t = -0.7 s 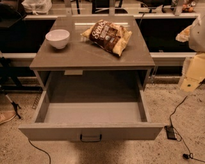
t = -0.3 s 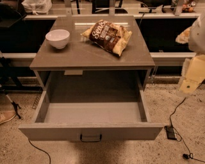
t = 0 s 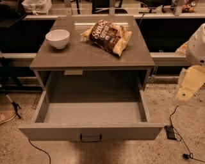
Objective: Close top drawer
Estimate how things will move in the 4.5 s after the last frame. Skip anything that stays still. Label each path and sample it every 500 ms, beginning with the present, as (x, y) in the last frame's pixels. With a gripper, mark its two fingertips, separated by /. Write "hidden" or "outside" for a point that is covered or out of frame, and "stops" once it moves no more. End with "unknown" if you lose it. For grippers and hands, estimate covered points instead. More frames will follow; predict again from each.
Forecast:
gray drawer with black handle: (92, 104) (92, 104) (92, 100) (93, 95) (93, 90) (93, 90) (93, 90) (93, 84) (93, 79) (94, 76)
robot gripper with yellow fingers: (178, 102)/(176, 53) (166, 121)/(169, 98) (157, 131)/(160, 117) (150, 136)/(150, 125) (142, 141)/(141, 132) (140, 135)/(139, 126) (136, 119)/(136, 112) (133, 111)/(133, 104) (131, 104)/(131, 97) (129, 99)/(129, 93)

